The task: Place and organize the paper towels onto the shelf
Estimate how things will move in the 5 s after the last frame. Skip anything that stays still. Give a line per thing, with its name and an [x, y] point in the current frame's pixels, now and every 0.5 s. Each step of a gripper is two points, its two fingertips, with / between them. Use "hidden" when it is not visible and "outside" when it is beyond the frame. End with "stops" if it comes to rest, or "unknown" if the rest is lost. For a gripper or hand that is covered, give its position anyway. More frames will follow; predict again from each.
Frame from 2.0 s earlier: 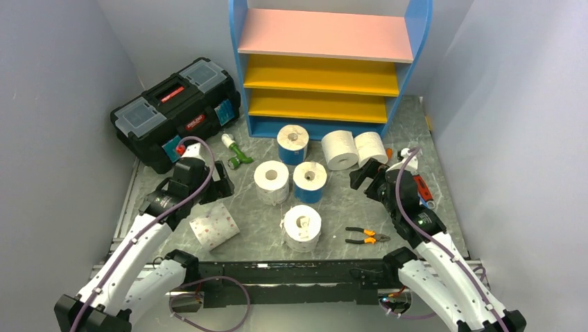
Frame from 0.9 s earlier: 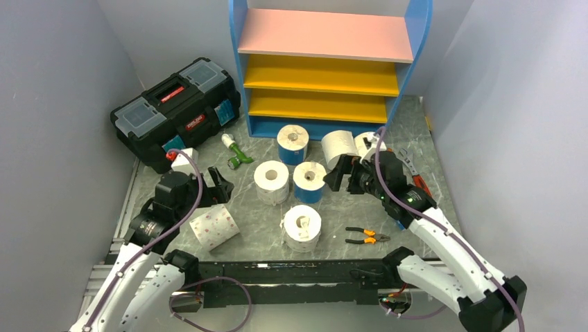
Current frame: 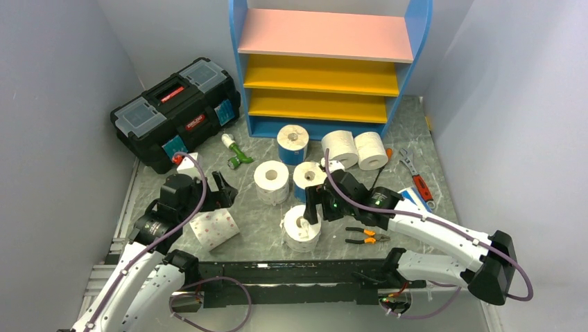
white patterned paper roll: [301, 228] [301, 228] [301, 228] [301, 228] [301, 228] [301, 228] [302, 230] [307, 212] [318, 191] [329, 200] [333, 216]
robot's left gripper: [212, 193]/[236, 190] [215, 195]/[238, 192] [215, 197]/[238, 193] [217, 197]/[240, 194] [217, 199]/[240, 195] [218, 199]/[240, 195] [218, 199]/[240, 195] [218, 199]/[240, 195] [217, 200]/[239, 195] [220, 201]/[241, 196] [222, 203]/[243, 199]
robot's right gripper: [305, 215]/[328, 209] [302, 218]/[325, 212] [301, 221]/[324, 214] [302, 222]/[325, 214] [303, 221]/[322, 215] [304, 223]/[318, 218] [306, 223]/[316, 219] [309, 215]/[318, 212] [327, 183]/[337, 182] [348, 199]/[358, 200] [341, 209]/[353, 210]

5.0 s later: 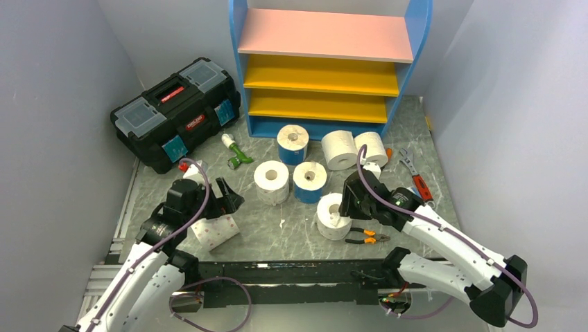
white patterned paper roll: [334, 216] [334, 216] [334, 216] [334, 216] [334, 216] [334, 216] [334, 216] [334, 209] [331, 164] [335, 107] [333, 99]
robot's left gripper: [222, 204]/[243, 199] [222, 204]/[243, 199] [225, 203]/[245, 198] [227, 202]/[247, 197] [227, 202]/[247, 197] [227, 202]/[247, 197] [227, 202]/[247, 197] [227, 202]/[247, 197] [226, 185]/[247, 180] [224, 136]/[247, 135] [251, 101]/[276, 115]
robot's right gripper: [341, 209]/[353, 210] [334, 202]/[360, 209] [342, 197]/[361, 205] [339, 205]/[357, 211] [340, 209]/[354, 213] [342, 206]/[359, 211] [341, 209]/[355, 211] [343, 209]/[352, 211] [346, 154]/[355, 157] [352, 99]/[360, 104] [349, 96]/[357, 101]

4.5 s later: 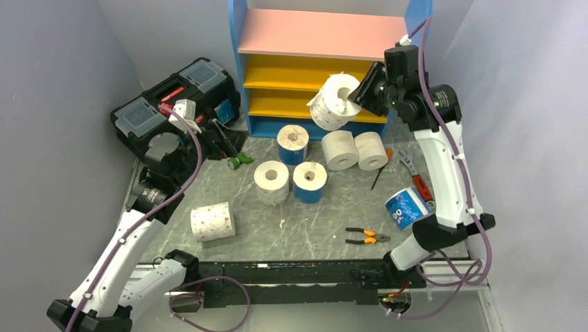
white patterned paper roll: [335, 102] [333, 98] [331, 95] [329, 92] [326, 92] [325, 87] stops
robot's left gripper: [225, 132]/[247, 131] [257, 99]/[282, 116] [282, 93]/[306, 114] [294, 91]/[316, 113] [304, 95]/[325, 117] [307, 87]/[329, 108] [308, 86]/[330, 106] [309, 84]/[331, 104] stops
robot's right gripper: [351, 97]/[359, 102] [348, 95]/[356, 100] [343, 91]/[351, 97] [343, 87]/[350, 93] [339, 88]/[347, 94] [337, 85]/[344, 91] [336, 85]/[343, 91] [336, 83]/[343, 89] [331, 81]/[342, 89] [325, 76]/[342, 90] [325, 75]/[343, 90]

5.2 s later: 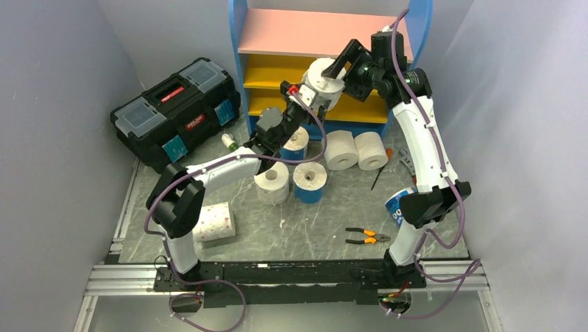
white patterned paper roll: [322, 84] [320, 82] [319, 81] [320, 78] [321, 77] [321, 76] [322, 76] [322, 76] [331, 75] [346, 76] [352, 75]
robot's left gripper: [306, 84]/[330, 100] [302, 81]/[327, 95] [302, 71]/[327, 85] [304, 70]/[328, 85] [305, 65]/[330, 79] [305, 71]/[329, 87] [303, 75]/[324, 92] [305, 74]/[323, 90] [314, 71]/[332, 87] [329, 69]/[347, 85] [334, 68]/[355, 82]
robot's right gripper: [324, 74]/[342, 89] [319, 69]/[337, 85] [321, 72]/[339, 88] [342, 86]/[360, 102] [351, 128]/[369, 140] [357, 138]/[376, 147] [360, 145]/[380, 153] [368, 156]/[390, 163] [369, 161]/[391, 168] [369, 165]/[391, 172] [371, 168]/[393, 176]

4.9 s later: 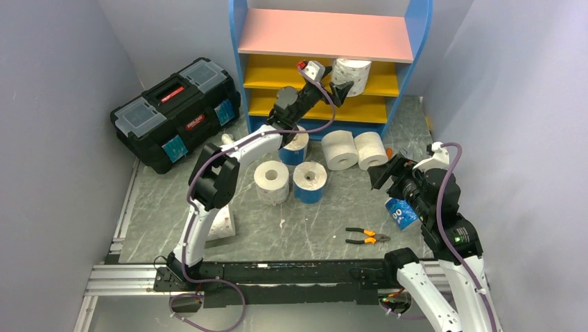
white patterned paper roll: [351, 75] [355, 73] [365, 73] [369, 73] stops
robot's left gripper: [333, 69]/[353, 83] [338, 67]/[358, 80] [347, 67]/[368, 80] [352, 68]/[373, 81] [331, 77]/[354, 91] [279, 118]/[307, 128] [240, 188]/[264, 194] [243, 206]/[265, 211] stops
robot's right gripper: [370, 167]/[392, 175] [372, 170]/[394, 177] [369, 177]/[391, 184] [369, 180]/[390, 187] [371, 179]/[393, 186] [370, 176]/[392, 184] [365, 145]/[389, 155] [345, 115]/[374, 123] [351, 108]/[378, 119] [353, 95]/[380, 107] [358, 87]/[383, 100]

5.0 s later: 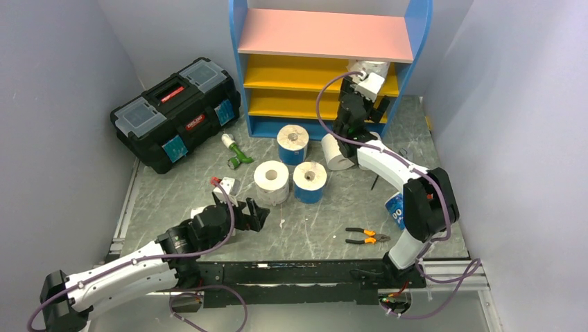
robot's left gripper: [246, 203]/[268, 209] [246, 203]/[269, 210] [247, 203]/[270, 209] [246, 203]/[269, 209] [248, 206]/[270, 211] [246, 204]/[267, 210] [231, 204]/[254, 207] [218, 203]/[243, 201] [220, 203]/[244, 203] [221, 207]/[245, 206] [221, 209]/[246, 207]
robot's right gripper: [358, 87]/[384, 100] [366, 84]/[391, 98] [374, 85]/[398, 99] [376, 85]/[401, 101] [342, 94]/[369, 102] [330, 106]/[356, 111] [324, 141]/[347, 144] [303, 176]/[324, 175] [280, 172]/[303, 167] [275, 174]/[297, 169] [274, 172]/[295, 168]

